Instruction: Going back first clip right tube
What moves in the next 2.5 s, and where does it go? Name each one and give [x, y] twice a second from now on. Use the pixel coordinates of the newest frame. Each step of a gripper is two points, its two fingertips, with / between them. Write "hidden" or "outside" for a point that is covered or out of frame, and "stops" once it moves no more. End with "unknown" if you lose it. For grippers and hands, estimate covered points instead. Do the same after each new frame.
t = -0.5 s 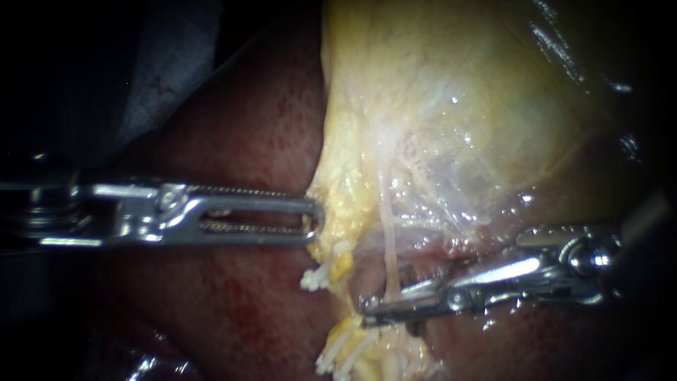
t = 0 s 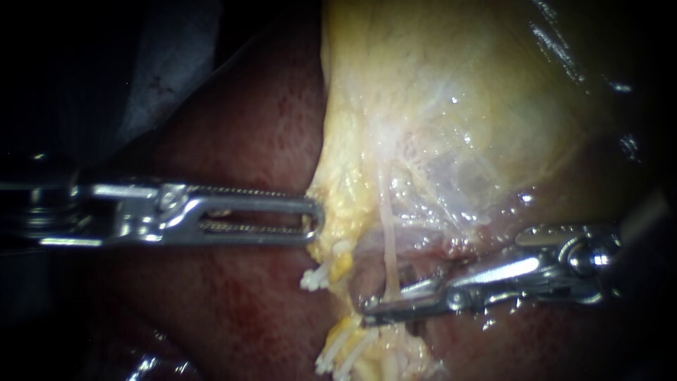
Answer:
right gripper: [367, 305]/[363, 319] [377, 298]/[372, 329] [394, 290]/[392, 331] [445, 276]/[438, 320] [499, 225]/[506, 273] [513, 185]/[527, 250]

